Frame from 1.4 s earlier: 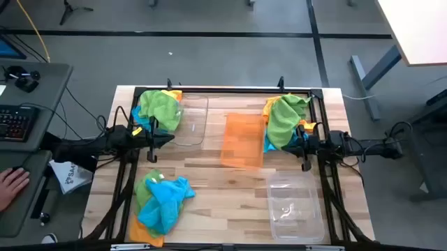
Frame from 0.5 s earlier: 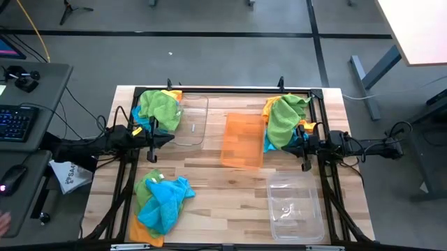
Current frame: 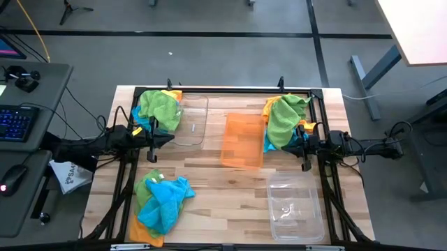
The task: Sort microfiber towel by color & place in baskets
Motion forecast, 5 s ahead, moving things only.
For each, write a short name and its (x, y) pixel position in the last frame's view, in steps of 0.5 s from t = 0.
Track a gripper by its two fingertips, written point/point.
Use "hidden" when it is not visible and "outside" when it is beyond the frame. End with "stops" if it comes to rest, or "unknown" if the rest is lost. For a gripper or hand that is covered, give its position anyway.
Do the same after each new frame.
green towel: (160, 109) (160, 109) (160, 109) (160, 109) (160, 109) (160, 109) (160, 109) (160, 109) (160, 109) (162, 105) (176, 109)
robot's left gripper: (174, 137)/(174, 137) (174, 137)/(174, 137) (174, 137)/(174, 137) (163, 117)/(163, 117) (176, 92)/(176, 92) (156, 104)/(157, 105) (154, 122)/(158, 126) (156, 116)/(155, 125) (161, 114)/(160, 120) (161, 92)/(161, 92) (159, 48)/(159, 48)

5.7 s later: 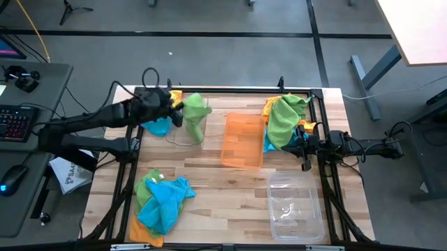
green towel: (195, 115) (190, 128) stops
green towel: (285, 119) (285, 119) (285, 119) (285, 119) (285, 119) (284, 119) (277, 116) (245, 102) (222, 94) (211, 97) (201, 99)
robot's left gripper: (184, 104)/(184, 104) (185, 113)/(188, 118) (181, 63)/(182, 73) (180, 74)/(182, 83) (170, 76)/(174, 85) (163, 75)/(169, 84) (158, 74)/(164, 82) (163, 64)/(171, 72) (160, 65)/(166, 72) (143, 65)/(149, 72) (143, 65)/(149, 72)
robot's right gripper: (281, 148)/(281, 148) (281, 148)/(281, 148) (282, 146)/(282, 146) (298, 106)/(298, 106) (298, 130)/(304, 130) (286, 121)/(293, 127) (284, 102)/(284, 102) (267, 69)/(267, 69) (202, 84)/(202, 84) (192, 96)/(192, 96) (197, 80)/(197, 80)

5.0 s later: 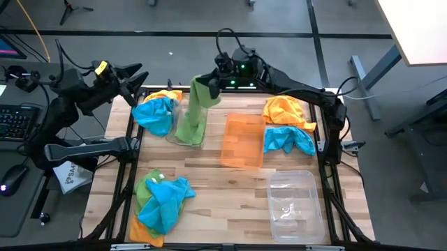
green towel: (201, 99) (184, 119) (183, 125) stops
green towel: (154, 199) (154, 199) (154, 199) (154, 199) (154, 199) (155, 199) (155, 199) (155, 199) (159, 201) (166, 205) (173, 208)
blue towel: (164, 204) (164, 204) (164, 204) (164, 204) (164, 204) (164, 204) (165, 204) (166, 204) (169, 201) (178, 192) (186, 183)
robot's left gripper: (143, 65)/(149, 72) (142, 63)/(148, 70) (142, 63)/(148, 70) (144, 66)/(149, 72) (157, 124)/(161, 130) (148, 164)/(154, 170) (139, 191)/(140, 201) (141, 190)/(140, 201) (141, 203)/(141, 204) (142, 198)/(142, 198) (152, 208)/(152, 208)
robot's right gripper: (197, 80)/(197, 80) (178, 105)/(178, 105) (188, 120)/(191, 115) (202, 115)/(206, 102) (241, 127)/(245, 114) (259, 138)/(266, 128) (258, 154)/(263, 144) (252, 157)/(258, 148) (251, 154)/(258, 146) (250, 152)/(255, 143) (247, 152)/(252, 142)

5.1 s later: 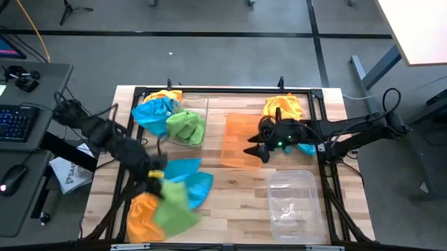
green towel: (174, 209) (193, 173) (202, 146) (200, 131) (199, 117) (194, 110) (189, 122) (191, 124) (190, 126) (191, 125) (194, 119)
blue towel: (187, 181) (187, 177) (187, 175) stops
clear plastic basket: (188, 121) (188, 121) (188, 121) (188, 121) (188, 121) (188, 121) (188, 121) (188, 121) (188, 122) (191, 120) (196, 114)
robot's left gripper: (165, 197)/(165, 197) (195, 114)/(195, 114) (181, 139)/(181, 139) (177, 122)/(177, 122) (186, 107)/(186, 107) (180, 107)/(180, 107) (182, 117)/(182, 117) (186, 123)/(186, 123) (187, 133)/(187, 133) (192, 124)/(193, 126) (191, 117)/(195, 125)
robot's right gripper: (243, 150)/(247, 141) (239, 135)/(239, 126) (238, 134)/(238, 126) (228, 149)/(228, 141) (234, 142)/(232, 133) (235, 141)/(233, 133) (234, 138)/(233, 130) (234, 137)/(233, 128) stops

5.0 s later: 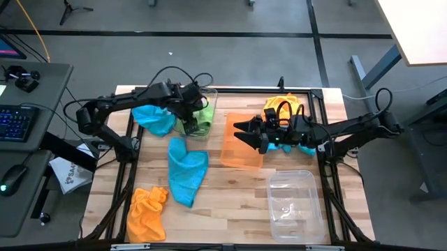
blue towel: (288, 140) (288, 140) (288, 140) (288, 140) (288, 140) (288, 116) (278, 118) (265, 128) (252, 138) (245, 141) (242, 142)
robot's left gripper: (191, 117)/(195, 125) (193, 104)/(197, 113) (201, 115)/(204, 122) (205, 124)/(206, 131) (205, 127)/(205, 135) (189, 117)/(186, 125) (183, 114)/(181, 122) (184, 114)/(181, 123) (184, 115)/(182, 123) stops
robot's right gripper: (234, 134)/(234, 125) (241, 123)/(241, 113) (288, 137)/(301, 133) (289, 132)/(301, 130) (290, 133)/(297, 131) (296, 108)/(296, 108) (276, 86)/(276, 86) (252, 128)/(252, 128) (262, 131)/(262, 131) (240, 130)/(240, 130) (249, 141)/(249, 141)

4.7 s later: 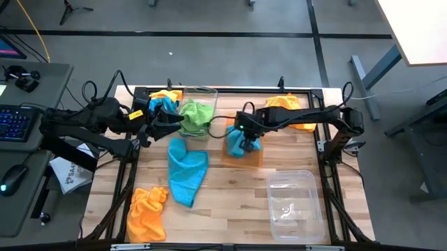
blue towel: (186, 172) (186, 172) (186, 172) (186, 172) (187, 172) (204, 159) (233, 138) (257, 123) (250, 136) (245, 144) (245, 145)
robot's left gripper: (184, 118)/(181, 126) (184, 118)/(181, 126) (186, 122)/(184, 131) (165, 173)/(168, 184) (178, 164)/(176, 175) (180, 171)/(179, 180) (203, 167)/(203, 168) (245, 122)/(245, 122) (241, 140)/(241, 140) (231, 146)/(233, 149) (229, 126)/(232, 132)
robot's right gripper: (246, 135)/(246, 135) (247, 143)/(249, 141) (245, 139)/(250, 127) (262, 147)/(268, 135) (264, 139)/(272, 130) (264, 141)/(272, 132) (265, 130)/(270, 122) (288, 100)/(291, 91) (288, 98)/(293, 88) (276, 105)/(283, 95) (276, 104)/(283, 94)

